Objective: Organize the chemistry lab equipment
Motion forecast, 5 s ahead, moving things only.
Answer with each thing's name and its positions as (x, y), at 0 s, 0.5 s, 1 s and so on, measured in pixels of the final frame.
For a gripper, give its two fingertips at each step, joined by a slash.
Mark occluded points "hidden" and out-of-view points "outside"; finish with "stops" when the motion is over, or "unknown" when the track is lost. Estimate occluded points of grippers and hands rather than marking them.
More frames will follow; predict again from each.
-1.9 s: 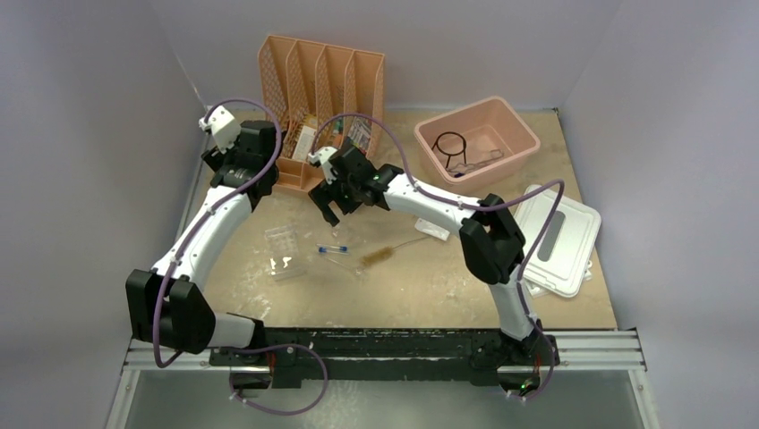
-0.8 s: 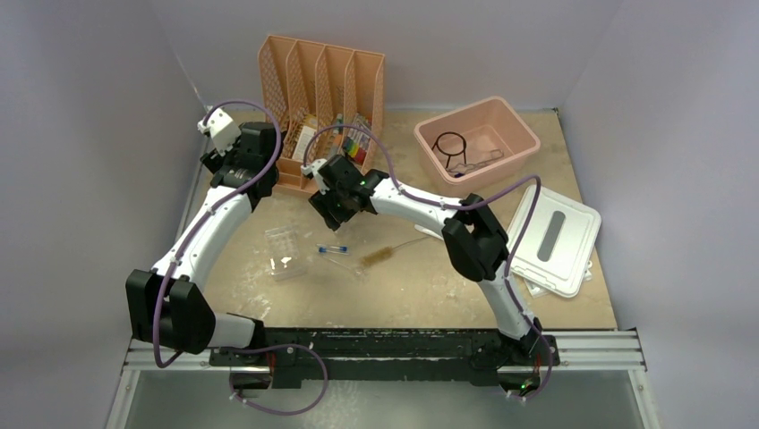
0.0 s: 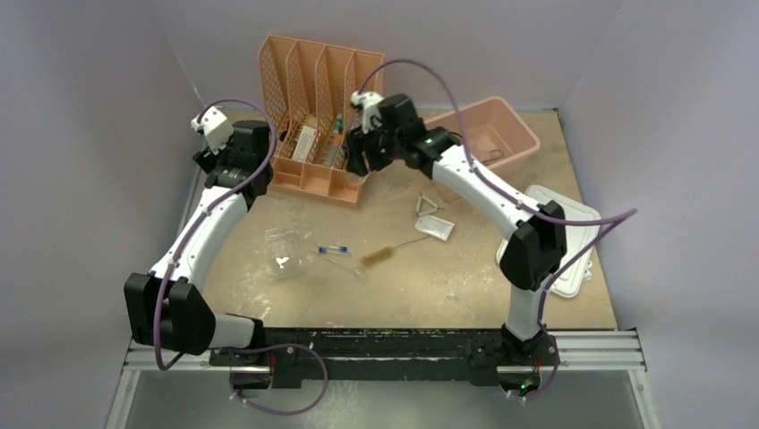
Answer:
small clear glass dish: (361, 177) (447, 128) (490, 114) (487, 130) (483, 134) stops
robot's left gripper: (217, 170)/(240, 152) (248, 148)/(272, 134) (264, 131)/(289, 121) (272, 124)/(297, 115) (275, 123)/(299, 113) (276, 123)/(300, 113) (277, 123)/(301, 113) (279, 133)/(302, 123) (275, 140)/(297, 129) stops
robot's right gripper: (350, 166)/(366, 157) (448, 93)/(468, 93) (489, 109)/(508, 113) (486, 125)/(503, 127) (479, 131)/(496, 133) (473, 130)/(496, 132) (485, 111)/(510, 114) (459, 104)/(485, 102) (395, 204)/(405, 183) (398, 244)/(399, 227) (395, 254)/(394, 238)

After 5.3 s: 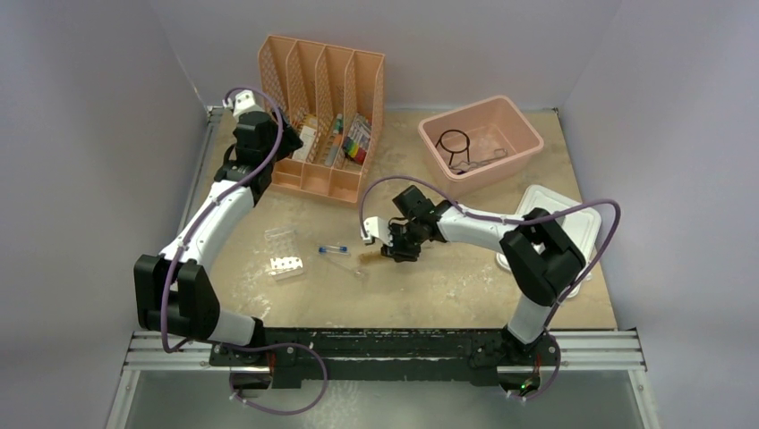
test tube brush: (390, 255) (393, 256) (412, 192) hidden hidden hidden hidden hidden (479, 162) hidden hidden
robot's left gripper: (273, 144)/(296, 133) (272, 143)/(294, 131) (272, 143)/(294, 131) (272, 143)/(295, 132) (273, 149)/(295, 138) (272, 150)/(294, 139) (272, 151)/(294, 140) (271, 151)/(293, 140) (273, 150)/(295, 139) (269, 149)/(296, 135) (249, 159)/(274, 142)
robot's right gripper: (396, 260)/(395, 251) (396, 257)/(396, 257) (414, 198)/(414, 198) (449, 119)/(449, 119) (482, 126)/(482, 126) (491, 154)/(491, 154) (491, 157)/(491, 157) (487, 157)/(490, 161) (490, 120)/(502, 130) (403, 128)/(425, 126) (404, 182)/(420, 178)

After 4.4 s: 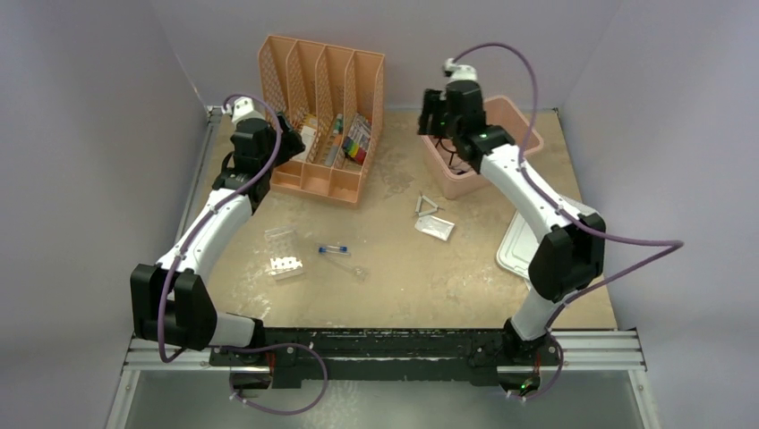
clay triangle: (426, 206) (426, 206) (426, 206) (421, 207) (415, 207) (406, 196) (385, 165) hidden hidden hidden (494, 151)
robot's left gripper: (271, 149)/(298, 135) (249, 159)/(275, 142) (250, 161)/(275, 143) (250, 161)/(275, 143) (250, 161)/(275, 144) (243, 160)/(270, 144) (241, 154)/(268, 137) (244, 151)/(270, 135) (249, 149)/(275, 133) stops
robot's right gripper: (420, 120)/(442, 121) (402, 173)/(418, 170) (409, 195)/(419, 193) (406, 204)/(418, 202) (402, 206)/(407, 204) (402, 199)/(402, 199) (385, 148)/(385, 148) (457, 99)/(457, 99) (506, 113)/(506, 113) (506, 146)/(506, 146) (508, 154)/(509, 154)

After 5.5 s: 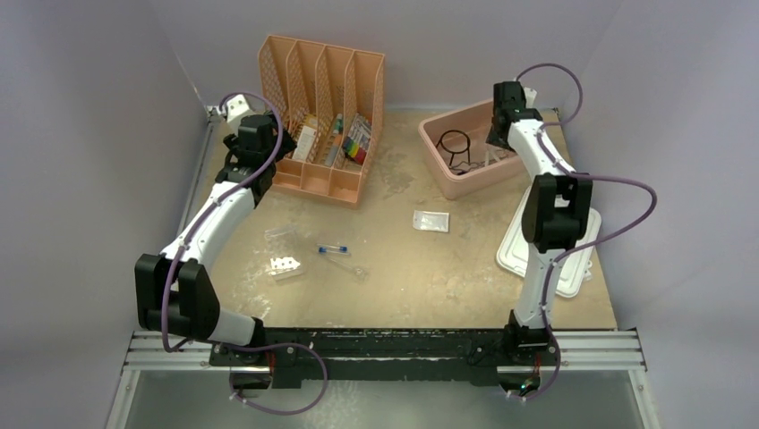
white plastic packet: (431, 220) (431, 220) (431, 220) (431, 220) (431, 220) (431, 220) (433, 220) (433, 221) (443, 196) (463, 146) (480, 149)
robot's left gripper: (259, 151)/(284, 136) (272, 146)/(296, 133) (318, 141)/(343, 138) (369, 173)/(390, 174) (408, 197)/(423, 197) (410, 214)/(418, 214) (414, 219)/(416, 219) (414, 219)/(416, 220) (384, 187)/(392, 188) (357, 149)/(368, 148) (354, 158)/(365, 157)
robot's right gripper: (499, 144)/(510, 147) (501, 112)/(520, 118) (498, 143)/(519, 151) (471, 199)/(487, 207) (455, 210)/(467, 218) (450, 215)/(460, 222) (441, 211)/(447, 216) (436, 222)/(436, 222) (443, 199)/(443, 199) (466, 139)/(466, 139) (496, 139)/(496, 139)

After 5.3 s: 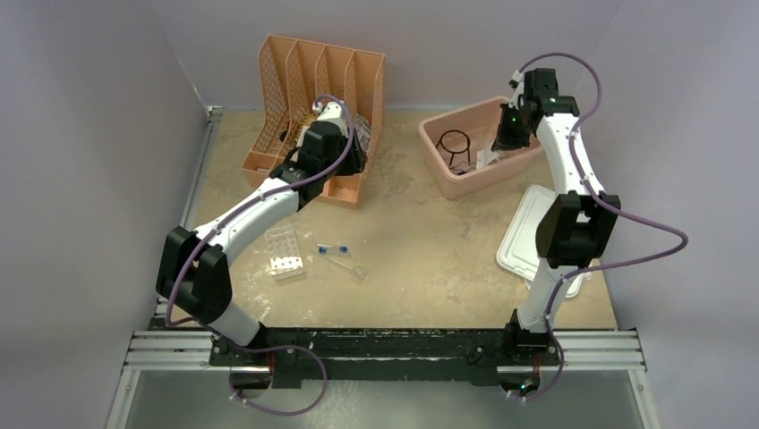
clear long-stemmed glass funnel: (349, 267) (349, 267) (349, 267) (349, 267) (349, 267) (349, 267) (349, 267) (347, 263) (346, 261) (344, 249) (370, 211)
robot's left gripper: (354, 158)/(366, 157) (354, 159)/(365, 158) (353, 160)/(365, 159) (335, 158)/(349, 156) (278, 163)/(299, 150) (246, 174)/(269, 153) (243, 182)/(265, 162) (242, 183)/(264, 162) (242, 183)/(265, 163) (243, 183)/(265, 162) (275, 171)/(296, 154)
robot's right gripper: (493, 148)/(493, 148) (483, 159)/(486, 159) (492, 147)/(506, 149) (478, 128)/(500, 127) (396, 191)/(413, 182) (346, 247)/(357, 230) (342, 263)/(346, 253) (343, 263)/(344, 261) (345, 262)/(345, 262) (341, 251)/(341, 250) (370, 221)/(371, 221)

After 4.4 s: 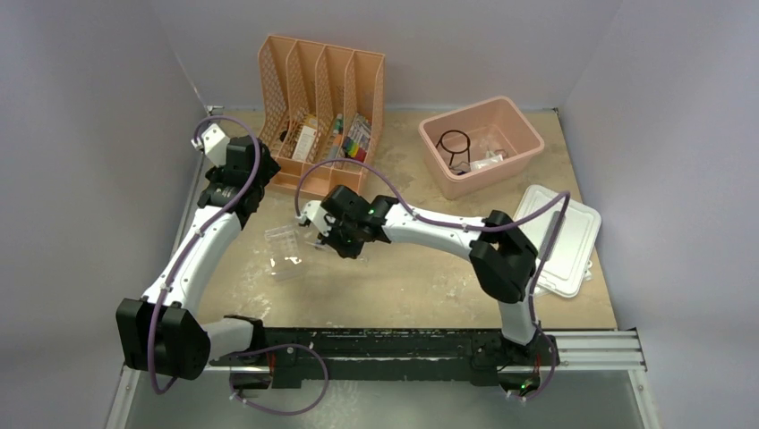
clear long-stemmed glass funnel: (342, 254) (362, 221) (421, 152) (471, 125) (487, 145) (480, 154) (480, 159) stops
robot's left gripper: (243, 183)/(265, 163) (268, 173)/(290, 155) (285, 164)/(306, 150) (284, 164)/(307, 153) (271, 172)/(296, 162) (272, 176)/(299, 169) (270, 178)/(297, 170) (269, 178)/(296, 170) (269, 178)/(297, 170) (272, 178)/(298, 169) (265, 186)/(288, 171)
robot's right gripper: (342, 254)/(342, 254) (365, 226)/(365, 226) (406, 157)/(407, 157) (489, 116)/(489, 117) (496, 136)/(497, 137) (493, 151)/(494, 151) (490, 163)/(490, 163) (489, 161)/(490, 163) (491, 153)/(494, 160) (492, 103)/(506, 112) (404, 145)/(422, 140)

